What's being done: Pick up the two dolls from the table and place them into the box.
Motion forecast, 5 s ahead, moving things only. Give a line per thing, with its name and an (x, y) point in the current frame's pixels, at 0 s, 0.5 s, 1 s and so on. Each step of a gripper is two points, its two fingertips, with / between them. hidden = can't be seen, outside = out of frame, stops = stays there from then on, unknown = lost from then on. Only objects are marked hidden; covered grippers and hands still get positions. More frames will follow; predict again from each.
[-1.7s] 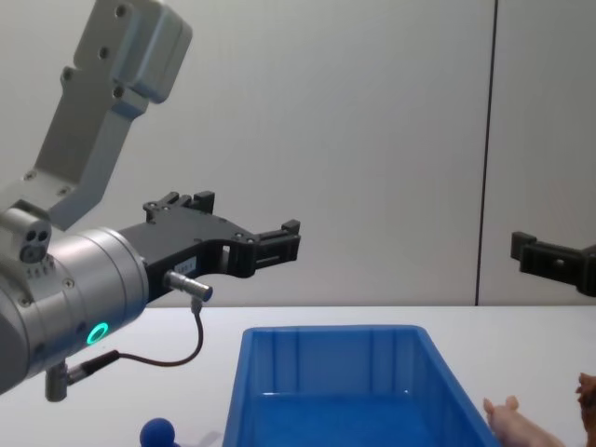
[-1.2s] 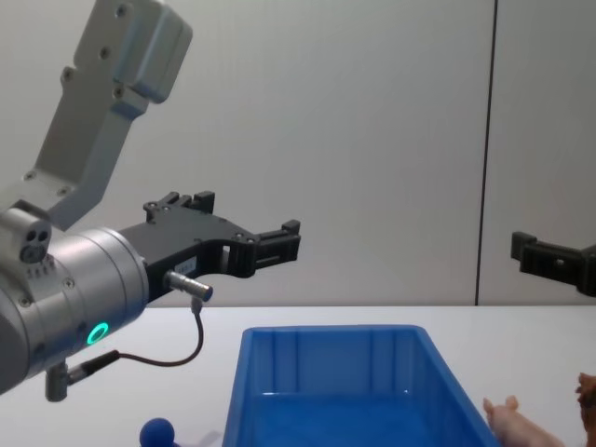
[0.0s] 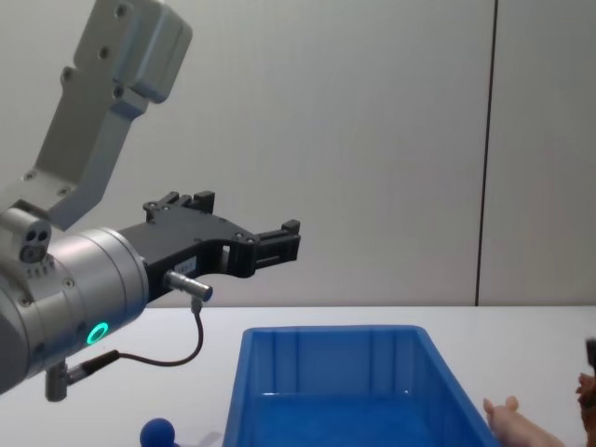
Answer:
brown toy lion: (590, 412) (590, 412) (589, 395) (588, 378) (574, 354) (508, 296) (448, 359) (389, 422) stops
right gripper: (592, 354)/(594, 333) outside outside outside outside (510, 332)/(551, 320) (441, 336)/(497, 319) (372, 341)/(443, 318) (437, 350)/(516, 324) (501, 359)/(589, 331) (556, 406)/(593, 378)

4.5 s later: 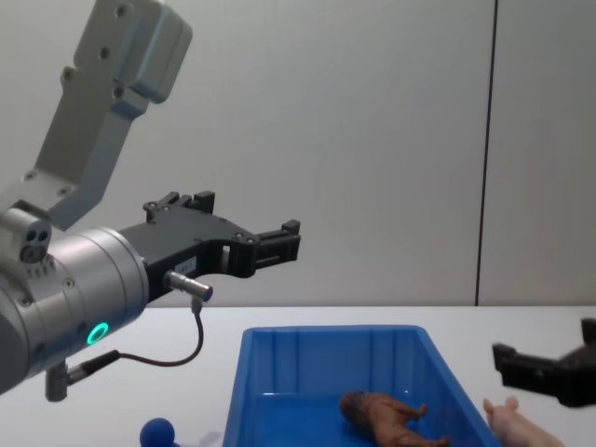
pink toy pig: (521, 430) (521, 430) (521, 430) (525, 418) (510, 382) (449, 332) (380, 360) (305, 440) stops
left gripper: (206, 203)/(292, 237) (206, 203)/(292, 237) (206, 203)/(292, 237) (206, 203)/(292, 237) (206, 203)/(292, 237) (206, 203)/(292, 237) (206, 203)/(292, 237) (206, 203)/(292, 237) (206, 203)/(292, 237) (205, 204)/(292, 238) (175, 229)/(263, 259)
right gripper: (501, 359)/(589, 331) (556, 406)/(593, 378) (577, 440)/(594, 423) (545, 440)/(586, 433) (497, 410)/(551, 393) (436, 357)/(485, 343) (390, 342)/(447, 325) (353, 352)/(429, 327) (429, 339)/(514, 318) (489, 336)/(577, 318) (515, 339)/(594, 321)

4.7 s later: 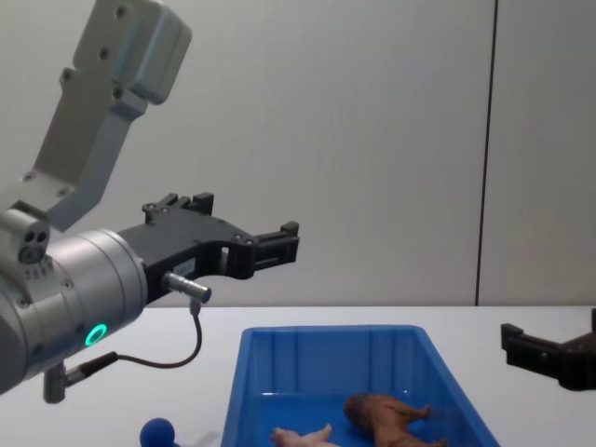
blue rounded toy: (158, 438) (158, 438) (158, 438) (158, 438) (158, 438) (158, 438) (159, 434) (174, 391) (195, 333) (257, 356) (320, 409)
left gripper: (205, 205)/(292, 238) (155, 245)/(243, 273) (110, 290)/(199, 311) (91, 348)/(177, 367) (94, 396)/(178, 415) (115, 422)/(183, 438) (140, 426)/(181, 436) (158, 380)/(192, 387) (181, 317)/(211, 324) (242, 271)/(276, 282) (306, 246)/(363, 264)
right gripper: (508, 338)/(594, 320) (519, 339)/(594, 321) (527, 340)/(594, 322) stops

